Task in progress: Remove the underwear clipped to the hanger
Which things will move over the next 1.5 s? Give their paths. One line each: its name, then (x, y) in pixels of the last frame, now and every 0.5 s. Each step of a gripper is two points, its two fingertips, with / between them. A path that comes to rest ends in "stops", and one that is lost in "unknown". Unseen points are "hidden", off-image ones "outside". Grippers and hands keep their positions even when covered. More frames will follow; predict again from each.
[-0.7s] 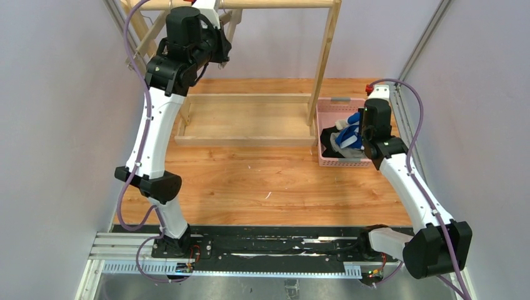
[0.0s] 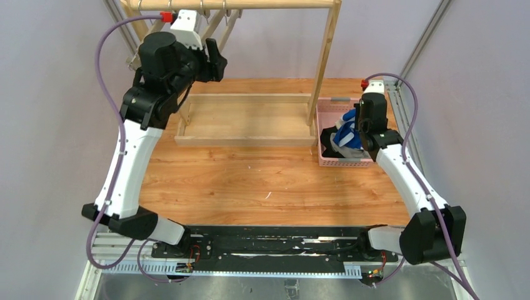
blue underwear: (349, 131) (340, 129) (340, 123) (340, 123)
robot's left gripper: (206, 57)/(226, 59) (193, 80)/(222, 84) (178, 100)/(208, 105) (168, 134)/(197, 136)
robot's right gripper: (365, 117)/(367, 117) (343, 124)/(360, 123) (358, 108)/(378, 108) (374, 129)/(398, 132)

